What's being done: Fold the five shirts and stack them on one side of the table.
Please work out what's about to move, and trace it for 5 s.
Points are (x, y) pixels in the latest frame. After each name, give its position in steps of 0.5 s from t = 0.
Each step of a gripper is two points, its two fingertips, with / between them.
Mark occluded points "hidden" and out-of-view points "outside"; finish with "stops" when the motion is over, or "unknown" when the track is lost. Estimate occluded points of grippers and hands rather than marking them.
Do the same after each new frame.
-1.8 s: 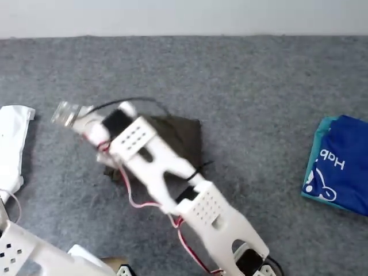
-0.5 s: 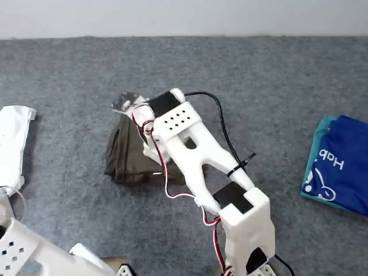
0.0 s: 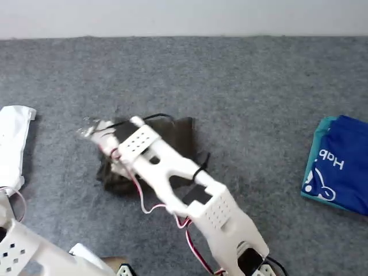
dark olive shirt: (147, 154) (147, 154) (151, 153) (154, 153) (154, 153) (154, 153) (154, 154) (173, 154) (204, 151) (223, 146) (223, 145)
right gripper: (124, 167)/(128, 163) (136, 133)/(140, 129) (171, 120)/(176, 117) (167, 130)/(174, 126) (151, 151)/(162, 145) (151, 161)/(161, 155) (161, 164)/(169, 159) (191, 155)/(196, 151) (230, 142)/(233, 137) (247, 133)/(252, 126) (243, 133)/(252, 126)

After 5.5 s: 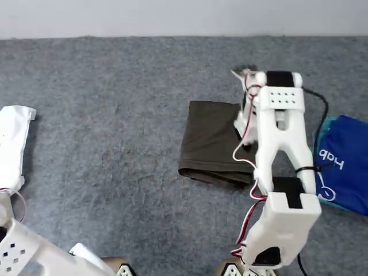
right gripper: (247, 149)/(259, 145) (252, 169)/(267, 168) (250, 170)/(262, 170) (253, 166)/(262, 166) (250, 177)/(258, 177) (246, 187)/(257, 187) (250, 161)/(261, 159) (255, 132)/(265, 129) (242, 139)/(257, 136) (226, 150)/(242, 149) (231, 152)/(236, 152)

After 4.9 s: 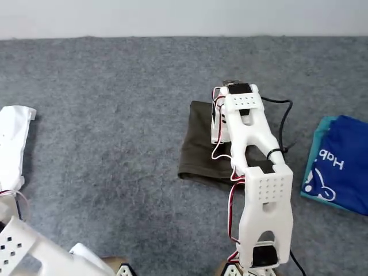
dark olive shirt: (223, 147) (242, 140) (303, 124) (343, 146) (348, 161) (351, 167) stops
right gripper: (231, 154)/(236, 154) (245, 138)/(250, 137) (309, 123)/(315, 123) (352, 143)/(358, 143) outside outside outside outside (342, 143)/(355, 142) (330, 150)/(344, 149) (319, 158)/(333, 155)

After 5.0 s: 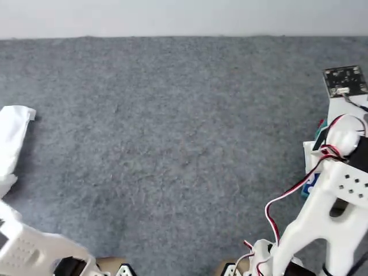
white printed shirt: (7, 148) (43, 150) (71, 149) (93, 146) (107, 145) (106, 145) (106, 145) (122, 141) (142, 137) (163, 133) (164, 133)
left gripper: outside (87, 122)/(92, 124) (87, 121)/(96, 122) (87, 119)/(104, 119) (73, 126)/(94, 126) (39, 147)/(57, 147) (5, 168)/(21, 168) stops
right gripper: (319, 158)/(333, 155) (319, 158)/(333, 155) (310, 156)/(325, 153) (296, 153)/(311, 150) (263, 156)/(278, 151) (201, 166)/(216, 158) (140, 177)/(154, 165) (170, 168)/(181, 158) (204, 142)/(212, 134) (239, 116)/(243, 110) (195, 124)/(205, 115)

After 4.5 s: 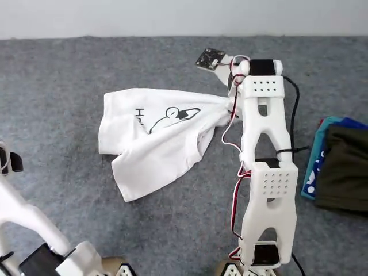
white printed shirt: (163, 133) (164, 133) (164, 133) (164, 134) (164, 133) (165, 128) (170, 130) (182, 141) (185, 145) stops
left gripper: (6, 168)/(22, 168) (6, 168)/(22, 168) (6, 168)/(22, 168) (6, 168)/(22, 168) (7, 168)/(23, 168) (15, 168)/(31, 168) (49, 155)/(66, 156) (82, 151)/(99, 155) (114, 159)/(130, 165) (132, 179)/(147, 186) (124, 173)/(129, 177)
right gripper: (239, 116)/(243, 110) (195, 124)/(205, 115) (163, 147)/(173, 137) (139, 180)/(146, 173) (125, 202)/(130, 197) (154, 179)/(158, 174) (219, 164)/(224, 159) (265, 174)/(270, 169) (265, 186)/(270, 182) stops

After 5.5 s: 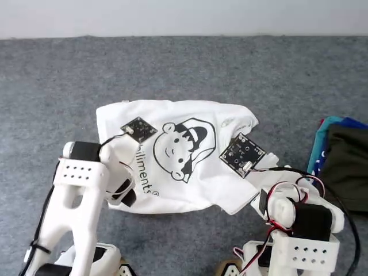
white printed shirt: (179, 156) (179, 156) (179, 156) (183, 147) (183, 145) (182, 147) (180, 151) (178, 158) (162, 138) (153, 128) (153, 133)
left gripper: (116, 198)/(131, 205) (120, 191)/(135, 198) (124, 202)/(131, 206) (110, 172)/(115, 176) (77, 155)/(84, 157) (32, 147)/(41, 146) (11, 138)/(22, 138) (25, 131)/(39, 136) (37, 96)/(46, 99) (46, 78)/(51, 80) (51, 86)/(56, 88)
right gripper: (266, 185)/(270, 180) (266, 185)/(270, 180) (266, 185)/(270, 180) (273, 174)/(279, 169) (299, 149)/(306, 145) (336, 115)/(344, 112) (346, 86)/(356, 81) (316, 64)/(328, 55) (262, 39)/(271, 30) (227, 31)/(234, 22) (221, 47)/(227, 40)

